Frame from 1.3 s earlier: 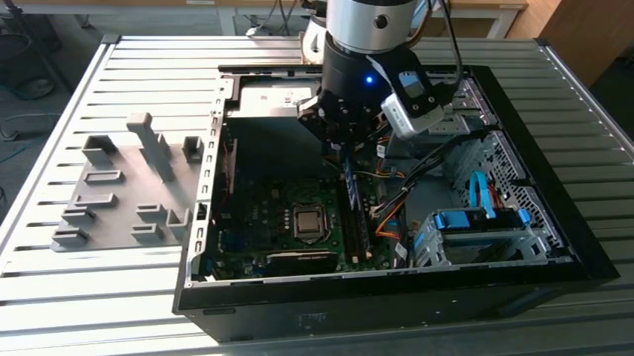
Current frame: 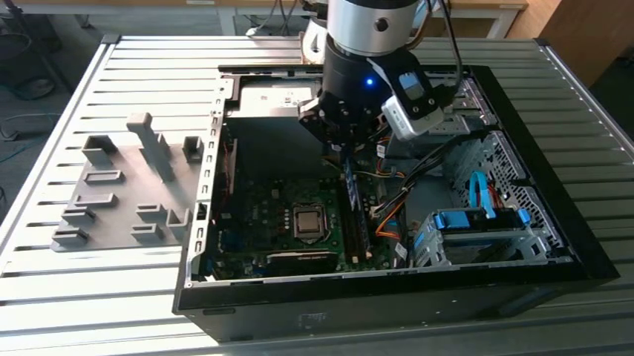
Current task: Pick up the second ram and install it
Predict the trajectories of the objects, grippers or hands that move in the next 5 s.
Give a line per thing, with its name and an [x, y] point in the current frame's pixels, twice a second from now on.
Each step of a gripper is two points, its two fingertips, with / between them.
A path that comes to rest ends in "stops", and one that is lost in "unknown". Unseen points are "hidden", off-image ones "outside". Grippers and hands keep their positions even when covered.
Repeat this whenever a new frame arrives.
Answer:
RAM stick: [352, 185] [352, 188] [353, 191] [354, 194] [354, 196] [355, 198] [355, 200] [356, 202] [356, 204] [355, 207] [355, 210]
gripper: [347, 161]/[344, 161] [350, 163]/[347, 164] [351, 166]/[348, 166] [351, 170]/[348, 170] [351, 172]/[348, 172] [353, 174]/[350, 174] [354, 175]/[351, 175] [354, 178]/[351, 178] [353, 180]/[350, 180] [353, 185]/[350, 185] [352, 188]/[349, 188]

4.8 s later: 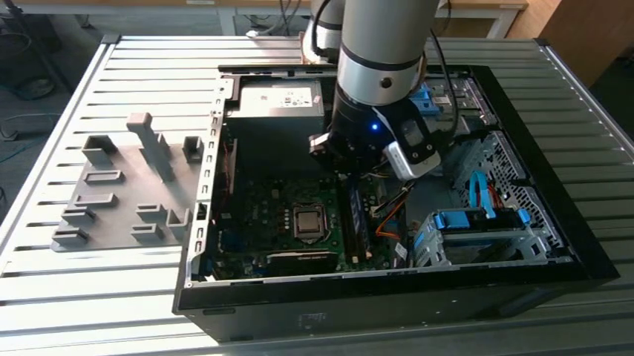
RAM stick: [355, 210] [355, 211] [355, 213] [355, 215] [356, 217] [355, 219] [355, 221] [355, 223] stops
gripper: [352, 187]/[349, 187] [352, 189]/[349, 190] [353, 192]/[350, 193] [353, 194]/[350, 194] [353, 195]/[350, 195] [352, 198]/[349, 198] [352, 200]/[349, 200] [352, 203]/[349, 203] stops

